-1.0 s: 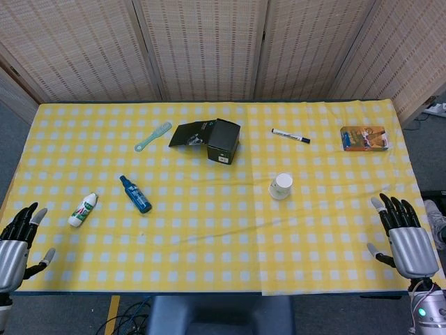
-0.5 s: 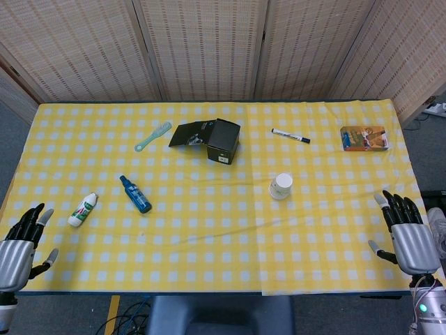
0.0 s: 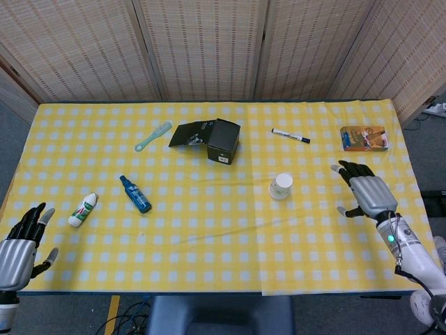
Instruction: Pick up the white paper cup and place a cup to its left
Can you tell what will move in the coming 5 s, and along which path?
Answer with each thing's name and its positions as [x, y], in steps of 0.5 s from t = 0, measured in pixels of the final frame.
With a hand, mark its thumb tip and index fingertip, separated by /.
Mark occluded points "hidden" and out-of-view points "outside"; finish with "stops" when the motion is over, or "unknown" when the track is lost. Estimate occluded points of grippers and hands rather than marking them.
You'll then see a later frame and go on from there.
white paper cup: [281, 186] [281, 186] [281, 186] [281, 186] [280, 186] [280, 180] [260, 179] [238, 183] [236, 189] stops
left robot hand: [56, 248]/[54, 209] [45, 249]/[38, 209] [45, 249]/[38, 209] [46, 248]/[39, 208] [47, 248]/[40, 209] [51, 249]/[47, 209] [55, 251]/[52, 211] [44, 254]/[37, 213] [40, 255]/[33, 214] [41, 254]/[33, 213] [48, 252]/[43, 211]
right robot hand: [339, 208]/[332, 167] [294, 195]/[284, 165] [294, 196]/[283, 166] [290, 193]/[281, 170] [289, 193]/[280, 173] [290, 187]/[280, 167] [273, 189]/[261, 165] [246, 190]/[237, 170] [242, 196]/[233, 176] [245, 195]/[231, 157] [277, 200]/[265, 155]

